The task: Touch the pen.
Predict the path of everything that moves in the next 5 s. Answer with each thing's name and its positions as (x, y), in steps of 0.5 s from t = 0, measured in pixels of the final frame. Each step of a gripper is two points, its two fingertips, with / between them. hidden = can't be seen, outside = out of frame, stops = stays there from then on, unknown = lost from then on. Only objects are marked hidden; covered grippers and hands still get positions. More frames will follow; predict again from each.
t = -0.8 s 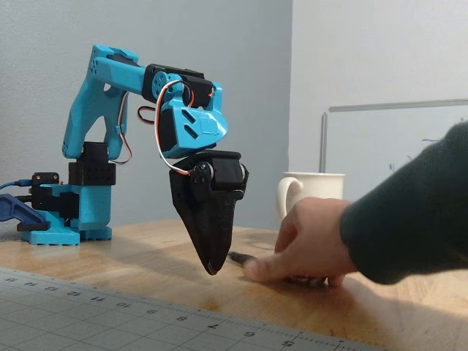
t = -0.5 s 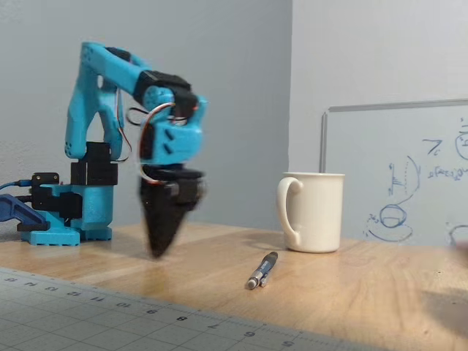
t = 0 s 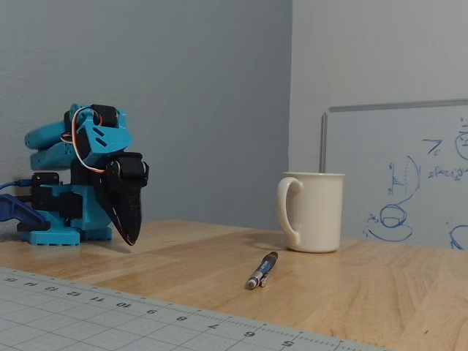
black robot gripper: (130, 245)/(133, 243) (132, 245)/(135, 243) (132, 245)/(135, 243) (132, 245)/(135, 243) (132, 245)/(135, 243) (134, 245)/(137, 242) (149, 242)/(153, 240) (169, 230)/(172, 227) (199, 211)/(203, 207) (248, 206)/(252, 202) (266, 230)/(271, 226)

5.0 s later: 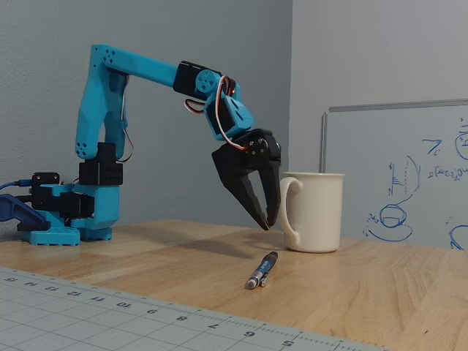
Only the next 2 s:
black robot gripper: (266, 230)/(271, 226) (261, 256)/(266, 253) (267, 255)/(271, 252) (275, 255)/(280, 251) (279, 255)/(284, 251)

